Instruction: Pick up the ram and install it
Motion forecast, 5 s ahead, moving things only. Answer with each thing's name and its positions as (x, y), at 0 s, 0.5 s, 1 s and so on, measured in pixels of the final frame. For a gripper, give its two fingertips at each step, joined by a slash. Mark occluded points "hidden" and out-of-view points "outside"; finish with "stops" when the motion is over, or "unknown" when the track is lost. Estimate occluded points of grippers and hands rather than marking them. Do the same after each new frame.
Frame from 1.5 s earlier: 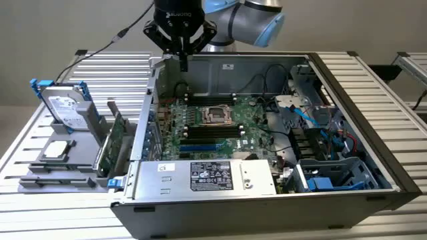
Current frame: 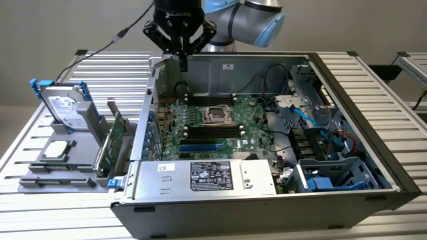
gripper: (184, 69)/(184, 69) (177, 69)/(176, 69) (166, 69)/(165, 69) (154, 70)/(154, 70) (143, 71)/(142, 71) (132, 73)/(131, 73) (122, 77)/(122, 77) (110, 80)/(110, 80) (98, 83)/(97, 83) (87, 86)/(87, 85) (79, 89)/(79, 89)

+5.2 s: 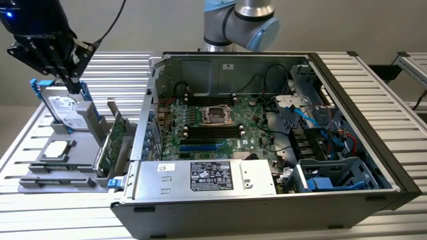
gripper: (76, 91)/(76, 91) (67, 96)/(67, 96) (57, 103)/(57, 103) (47, 109)/(47, 109) (39, 115)/(39, 115) (34, 119)/(34, 119) stops

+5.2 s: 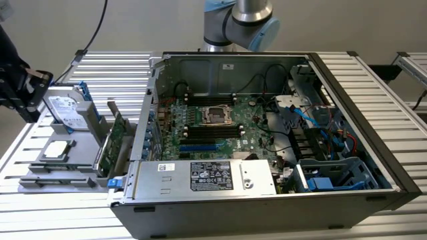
gripper: (33, 120)/(33, 120) (33, 120)/(33, 120) (32, 121)/(32, 121) (32, 122)/(32, 122) (32, 123)/(31, 123) (31, 123)/(30, 123) (30, 123)/(30, 123) (31, 124)/(30, 125) (32, 127)/(32, 127) (34, 129)/(34, 130) (36, 132)/(36, 133)

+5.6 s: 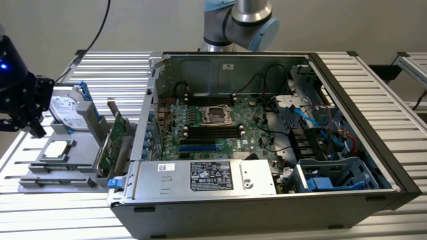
gripper: (39, 136)/(38, 136) (41, 138)/(40, 139) (43, 141)/(43, 141) (45, 144)/(45, 144) (47, 146)/(46, 146) (47, 145)/(46, 147) (50, 142)/(44, 151) (51, 144)/(44, 155) (52, 149)/(45, 160) (52, 154)/(46, 166) (53, 160)/(47, 171)

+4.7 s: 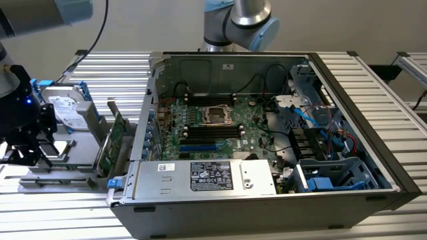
gripper: (53, 157)/(46, 168) (54, 161)/(48, 173) (55, 165)/(49, 176) (57, 167)/(51, 178) (58, 169)/(54, 181) (60, 172)/(55, 183) (61, 175)/(56, 186) (63, 177)/(59, 188) stops

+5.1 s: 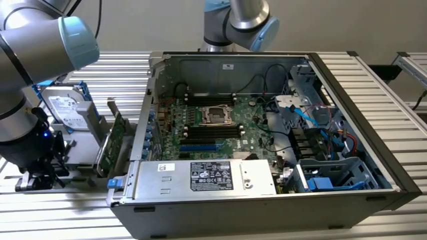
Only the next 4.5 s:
green RAM module: (57, 182) (57, 182) (57, 182) (57, 182) (57, 182) (57, 181) (56, 180) (55, 179) (51, 175) (47, 171)
gripper: (63, 178)/(59, 189) (63, 178)/(59, 189) (63, 179)/(59, 189) (62, 183)/(61, 185) (61, 183)/(61, 184) (61, 183)/(61, 184) (61, 182)/(60, 184) (59, 180)/(58, 182) (56, 177)/(55, 178) (51, 172)/(51, 173)

